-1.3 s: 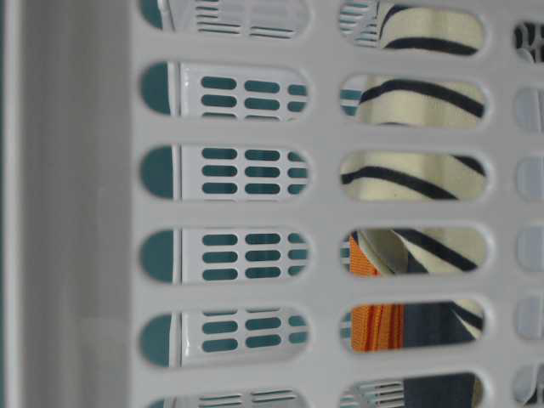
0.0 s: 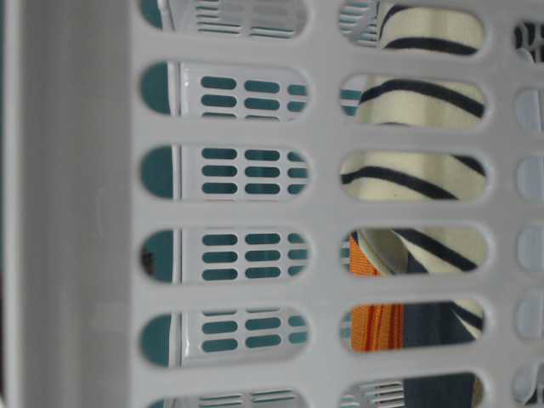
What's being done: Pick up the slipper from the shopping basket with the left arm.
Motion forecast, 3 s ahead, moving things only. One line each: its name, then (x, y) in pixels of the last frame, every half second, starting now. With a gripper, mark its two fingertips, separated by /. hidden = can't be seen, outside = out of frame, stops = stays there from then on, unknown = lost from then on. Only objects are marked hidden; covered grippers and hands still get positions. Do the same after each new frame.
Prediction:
cream and navy striped slipper: (421, 212) (421, 212) (423, 213) (425, 216) (371, 216) (246, 226) (121, 236)
black and white robot gripper: (153, 265)/(146, 253) (270, 207)/(257, 205) (392, 165)/(373, 172) (447, 177)/(433, 181) (353, 179)/(340, 185) (231, 188)/(220, 194) (110, 198)/(100, 204)

